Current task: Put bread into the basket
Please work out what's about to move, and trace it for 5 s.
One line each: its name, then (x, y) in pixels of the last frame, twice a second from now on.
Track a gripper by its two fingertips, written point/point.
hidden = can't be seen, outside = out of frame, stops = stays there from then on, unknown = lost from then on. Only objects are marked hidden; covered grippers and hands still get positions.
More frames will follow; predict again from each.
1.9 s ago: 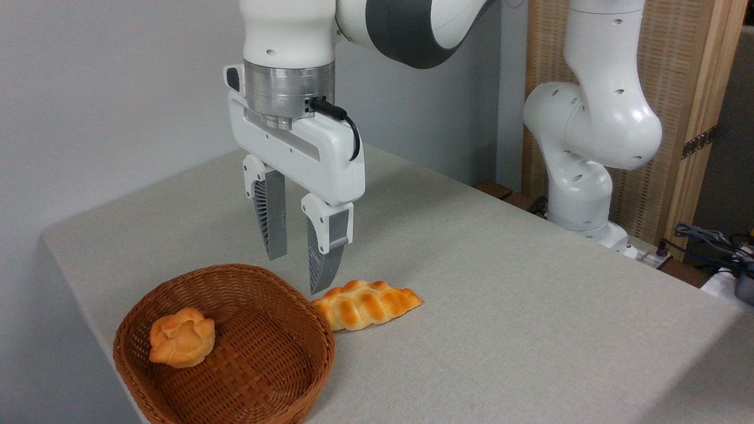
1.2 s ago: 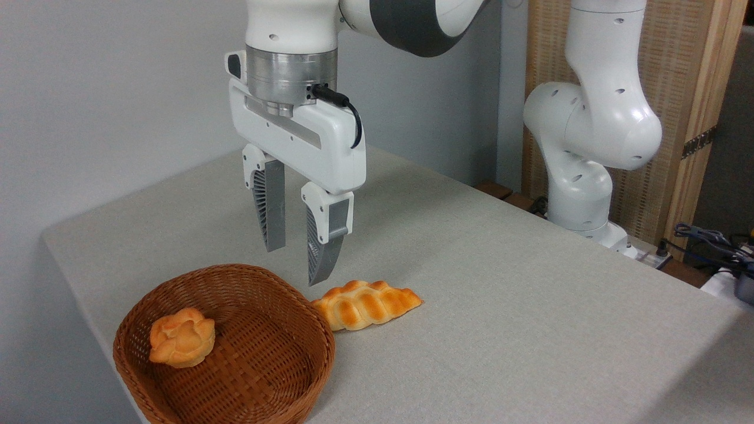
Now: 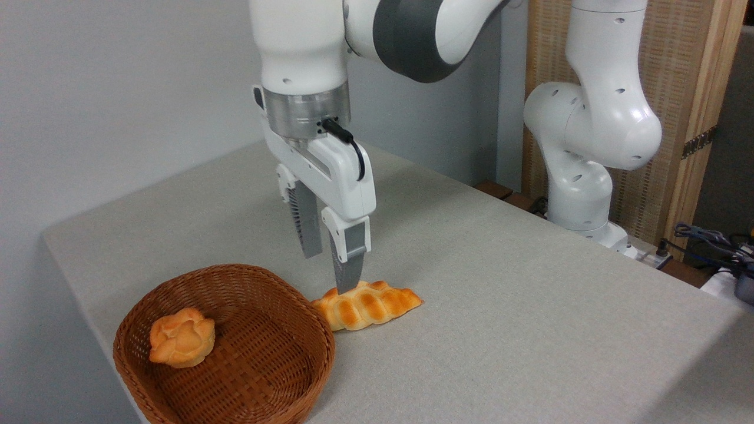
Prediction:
long braided bread loaf: (364, 306) (364, 306) (364, 306) (364, 306) (364, 306) (364, 306) (364, 306) (365, 302) (372, 284) (349, 279) (315, 284)
white gripper with gray fingers: (312, 254)/(348, 291) (358, 254)/(382, 293) (368, 263)/(388, 303) (360, 273)/(373, 313) (359, 277)/(371, 317) (358, 282)/(369, 322) (358, 288)/(369, 325) (360, 291)/(367, 316) (368, 276)/(375, 292) (350, 271)/(355, 288) (324, 274)/(325, 293)

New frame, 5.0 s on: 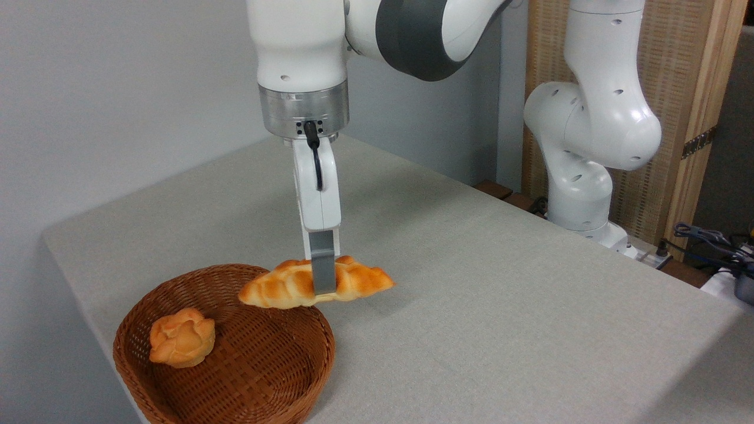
long braided bread loaf: (315, 284) (270, 305) (246, 325) (250, 362) (254, 373) stops
white gripper with gray fingers: (324, 274)/(325, 293) (274, 293)/(288, 312) (249, 311)/(269, 333) (238, 309)/(267, 344) (228, 302)/(263, 342) (245, 272)/(284, 308) (266, 219)/(308, 249) (294, 188)/(338, 216) (342, 172)/(385, 200) (306, 230)/(347, 262) (285, 263)/(327, 296)

